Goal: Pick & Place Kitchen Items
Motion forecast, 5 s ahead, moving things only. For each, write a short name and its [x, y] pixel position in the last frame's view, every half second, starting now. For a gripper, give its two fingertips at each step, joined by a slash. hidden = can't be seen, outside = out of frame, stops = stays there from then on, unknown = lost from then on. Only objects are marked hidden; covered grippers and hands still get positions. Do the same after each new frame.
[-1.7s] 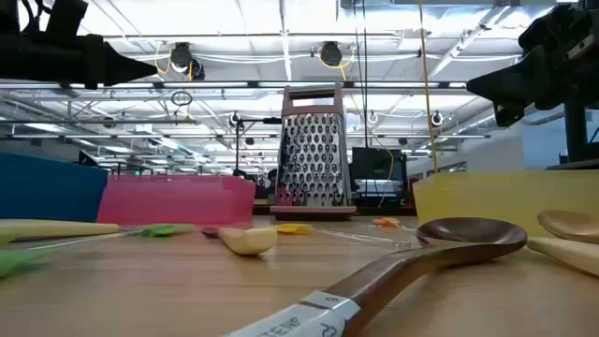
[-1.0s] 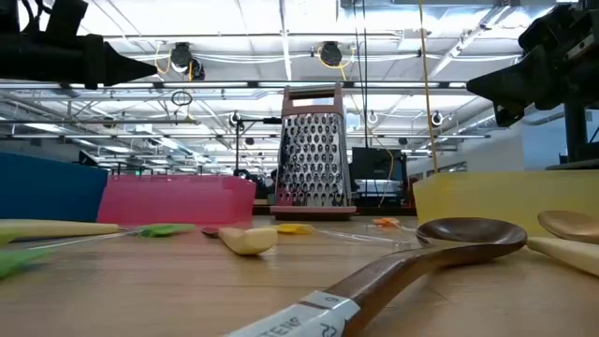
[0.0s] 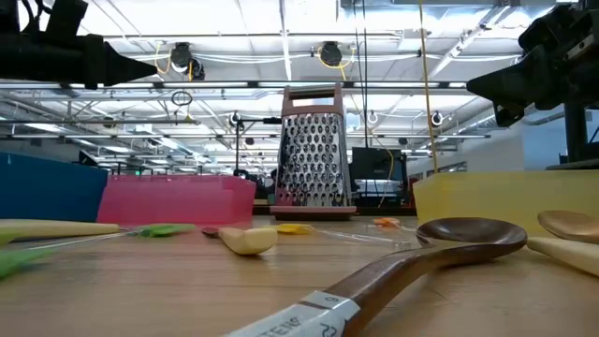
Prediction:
robot's right gripper: [475, 115]/[475, 115] [475, 115]/[475, 115] [475, 115]/[475, 116] [475, 115]/[475, 115] [475, 115]/[475, 116] [475, 115]/[475, 115] [475, 115]/[475, 115] [475, 115]/[475, 115] [475, 115]/[475, 116] [472, 84]/[471, 84] [472, 82]/[471, 82]

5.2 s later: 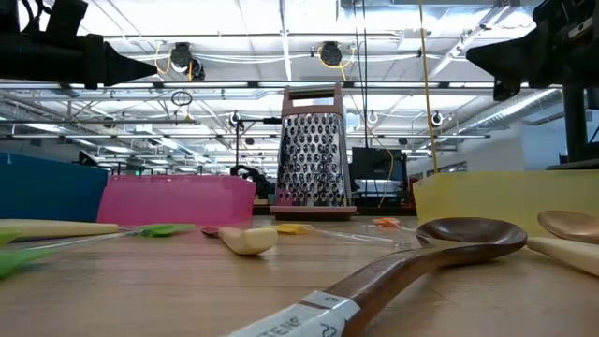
robot's left gripper: [158, 67]/[158, 67] [158, 67]/[158, 67] [158, 67]/[158, 67] [158, 67]/[158, 66] [158, 44]/[157, 42] [187, 3]/[186, 1] [230, 17]/[234, 6] [236, 96]/[245, 81] [146, 180]/[155, 175] [66, 215]/[66, 219] [98, 239]/[96, 240]
robot's right gripper: [472, 77]/[471, 77] [472, 52]/[472, 52] [479, 24]/[479, 24] [470, 54]/[465, 59] [462, 56]/[456, 62] [454, 58]/[449, 63] [452, 73]/[447, 76] [452, 72]/[447, 74] [452, 73]/[447, 75] [451, 78]/[447, 80] [451, 79]/[447, 80]

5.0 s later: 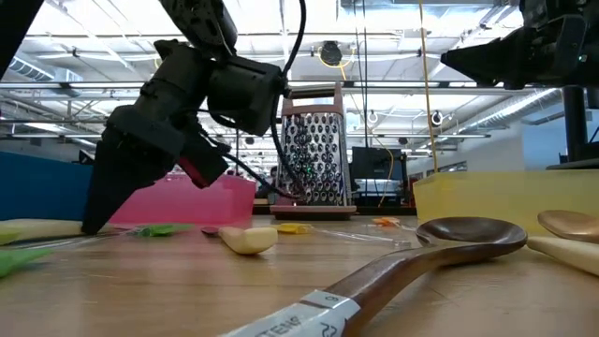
cream-handled knife: [82, 228] [103, 228] [150, 225] [203, 223] [225, 222] [221, 222] [223, 222] [223, 193] [223, 157] [223, 121] [199, 120]
cream-handled knife: [241, 239] [251, 240] [254, 241] stops
green utensil with clear handle: [117, 236] [124, 236] [127, 236] stops
yellow utensil with clear handle: [332, 234] [332, 234] [317, 235] [297, 236] [289, 236] stops
robot's left gripper: [98, 239]/[96, 240] [138, 245]/[138, 245] [211, 182]/[212, 182] [220, 164]/[220, 164] [202, 212]/[202, 215] [199, 231]/[199, 233] [200, 229]/[199, 230] [227, 181]/[227, 182] [203, 123]/[204, 125] [193, 122]/[194, 124] [171, 136]/[171, 139]

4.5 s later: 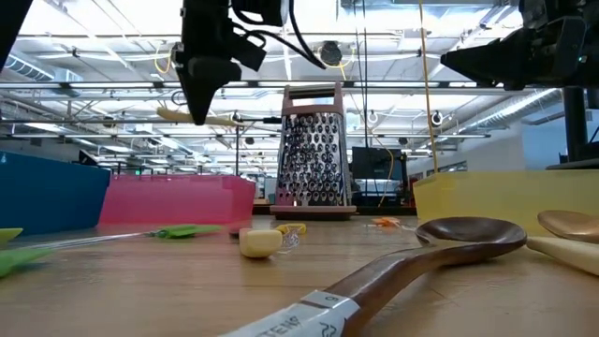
cream-handled knife: [223, 121] [199, 120] [176, 120] [153, 120] hidden hidden hidden hidden hidden hidden hidden
robot's left gripper: [193, 122]/[194, 124] [171, 136]/[171, 139] [163, 130]/[163, 133] [126, 125]/[127, 128] [140, 169]/[139, 172] [142, 191]/[142, 196] [155, 192]/[155, 197] [164, 167]/[168, 170] [202, 131]/[211, 129] [236, 108]/[247, 100] [239, 91]/[252, 80]
robot's right gripper: [451, 80]/[447, 82] [451, 84]/[447, 86] [452, 84]/[447, 85] [452, 84]/[447, 85] [451, 84]/[447, 85] [451, 84]/[447, 85] [451, 84]/[447, 85] [451, 84]/[447, 85] [451, 84]/[447, 85] [451, 78]/[447, 78] [453, 50]/[451, 47]

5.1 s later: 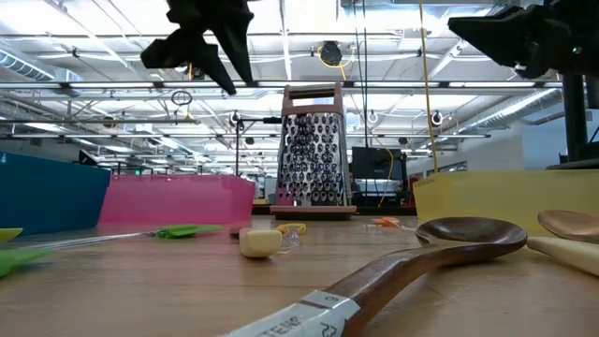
cream-handled knife: [256, 242] [256, 242] [256, 242] [266, 241] [267, 241] [239, 240] [209, 239] [190, 224] [189, 188] [188, 158] [189, 149]
robot's left gripper: [239, 96]/[253, 86] [284, 138]/[302, 123] [230, 215]/[260, 203] [240, 232]/[272, 218] [246, 234]/[275, 222] [214, 242]/[241, 235] [193, 244]/[219, 240] [194, 243]/[201, 242] [201, 236]/[208, 235] [185, 145]/[192, 146] [189, 131]/[193, 132]
robot's right gripper: [454, 45]/[452, 42] [448, 39]/[446, 37] [441, 57]/[437, 56] [439, 72]/[434, 71] [437, 76]/[433, 75] stops

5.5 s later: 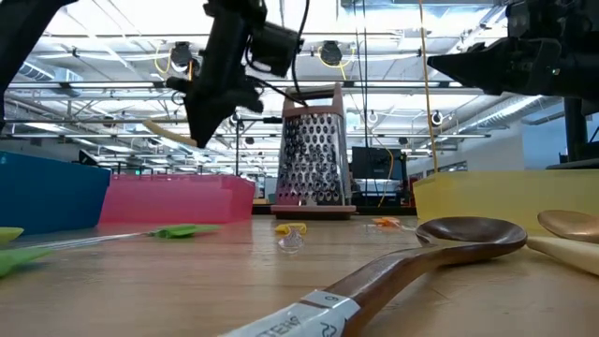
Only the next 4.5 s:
cream-handled knife: [189, 141] [144, 168] [153, 185] hidden hidden hidden hidden hidden hidden hidden
dark wooden spoon: [397, 269] [397, 269] [397, 269] [397, 269] [397, 269] [397, 269] [397, 269] [397, 269] [377, 270] [370, 270]
robot's left gripper: [190, 146]/[193, 147] [146, 176]/[147, 179] [160, 190]/[161, 193] [157, 186]/[162, 193] [158, 168]/[162, 173] [243, 124]/[249, 125] [296, 61]/[301, 57] [297, 66]/[303, 63] [296, 68]/[301, 63] [288, 55]/[292, 50]
robot's right gripper: [437, 82]/[433, 82] [437, 82]/[433, 82] [437, 83]/[433, 82] [437, 83]/[433, 82] [437, 88]/[432, 88] [459, 103]/[449, 108] outside outside/[553, 159] outside/[520, 250] [533, 291]/[483, 286]

